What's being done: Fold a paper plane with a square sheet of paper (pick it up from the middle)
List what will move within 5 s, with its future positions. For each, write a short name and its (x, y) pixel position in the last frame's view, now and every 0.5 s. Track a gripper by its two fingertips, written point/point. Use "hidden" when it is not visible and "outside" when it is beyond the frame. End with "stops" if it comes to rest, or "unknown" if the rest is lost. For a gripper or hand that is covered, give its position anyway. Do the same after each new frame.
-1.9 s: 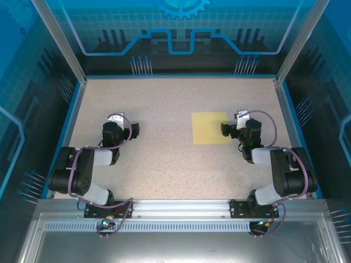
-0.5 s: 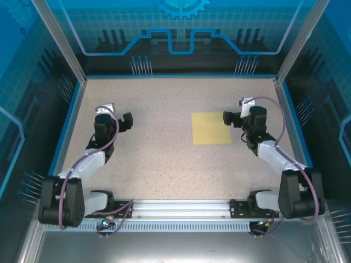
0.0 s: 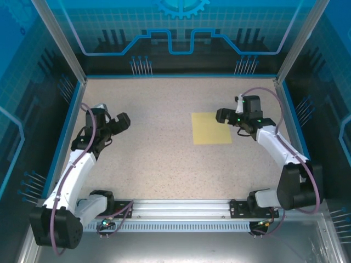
yellow paper sheet: (211, 128) (211, 128) (211, 129) (206, 131) (194, 137) (189, 140) stops
robot's left gripper: (107, 127)/(124, 118) (114, 131)/(131, 123) (116, 132)/(133, 124) (117, 132)/(134, 125) (119, 133)/(135, 126) (131, 143)/(147, 135) (134, 147)/(149, 139) stops
robot's right gripper: (219, 115)/(236, 118) (190, 127)/(204, 130) (187, 125)/(201, 128) (186, 130)/(201, 132) (165, 150)/(182, 149) (178, 142)/(193, 135) (182, 146)/(197, 137) (183, 146)/(198, 138) (184, 146)/(198, 138) (183, 146)/(198, 137) (180, 142)/(195, 133)

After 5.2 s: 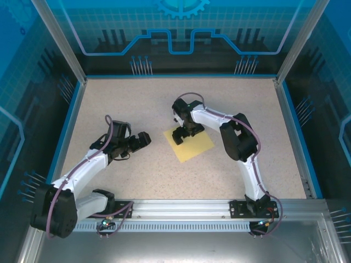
yellow paper sheet: (189, 139) (190, 138) (183, 138) (173, 141) (176, 146) (180, 147) stops
robot's left gripper: (132, 148)/(148, 140) (132, 150)/(148, 142) (133, 152)/(148, 143) (138, 151)/(153, 144) (142, 151)/(156, 143) (148, 153)/(161, 145) (153, 151)/(165, 144) (160, 148)/(167, 144) (171, 145)/(173, 143) (172, 145)/(174, 144) (175, 145)/(177, 143)
robot's right gripper: (180, 143)/(195, 134) (182, 141)/(195, 135) (180, 138)/(184, 137) (169, 138)/(172, 138) (176, 145)/(184, 145) (180, 145)/(188, 144) (183, 143)/(192, 141) (183, 146)/(191, 144) stops

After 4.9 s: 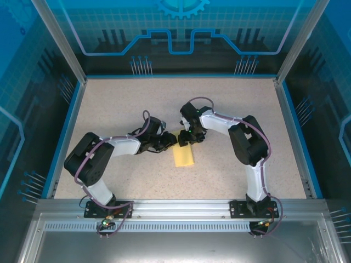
robot's right gripper: (183, 146)/(192, 144) (183, 146)/(192, 144) (183, 146)/(192, 144) (183, 146)/(192, 144) (183, 147)/(192, 144) (183, 147)/(193, 145) (183, 147)/(193, 145) (183, 147)/(193, 145) (182, 146)/(192, 144) (185, 133)/(193, 132) (180, 145)/(180, 145)

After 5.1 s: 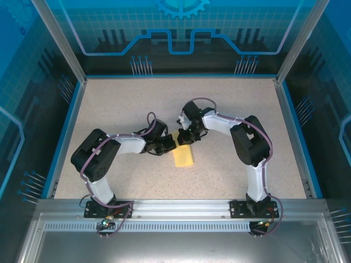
robot's right gripper: (180, 145)/(180, 145) (185, 146)/(185, 146) (190, 146)/(190, 146) (180, 137)/(180, 137) (188, 139)/(188, 139) (192, 129)/(192, 129) (180, 136)/(181, 136) (190, 128)/(191, 128) (184, 143)/(185, 143) (187, 154)/(189, 154) (192, 161)/(193, 161)

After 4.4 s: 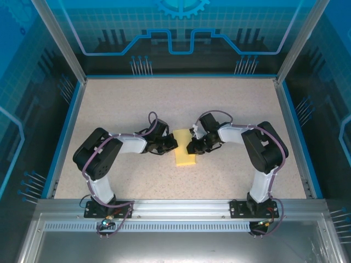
yellow paper sheet: (184, 147) (185, 147) (185, 147) (185, 147) (185, 147) (183, 147) (181, 148) (179, 148) (176, 147) (174, 146) (178, 146)
robot's left gripper: (175, 148)/(175, 148) (175, 148)/(175, 148) (175, 148)/(175, 148) (175, 148)/(175, 148) (175, 148)/(175, 148) (175, 147)/(175, 147) (172, 149)/(172, 149) (156, 136)/(161, 135) (131, 149)/(143, 143) (129, 154)/(144, 145) (131, 154)/(148, 145)
robot's right gripper: (187, 154)/(188, 154) (190, 159)/(191, 159) (196, 157)/(198, 157) (182, 149)/(184, 149) (190, 157)/(192, 157) (194, 155)/(196, 156) (187, 158)/(189, 158) (178, 162)/(180, 162) (166, 151)/(168, 151) (170, 135)/(172, 135) (175, 137)/(177, 137)

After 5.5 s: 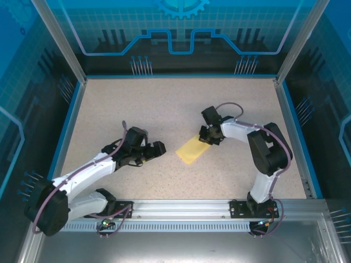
yellow paper sheet: (196, 147) (195, 155) (183, 159) stops
robot's left gripper: (149, 157)/(163, 151) (179, 160)/(185, 158) (181, 159)/(185, 158) (181, 162)/(183, 161) (180, 163)/(182, 163) (180, 164)/(181, 163) (178, 164)/(179, 164) (178, 164)/(179, 163) (179, 165)/(180, 164) stops
robot's right gripper: (202, 140)/(205, 141) (204, 150)/(206, 151) (194, 154)/(196, 155) (188, 155)/(190, 156) (187, 160)/(188, 160) (188, 164)/(188, 164) (186, 166)/(186, 166) (184, 164)/(184, 164) stops

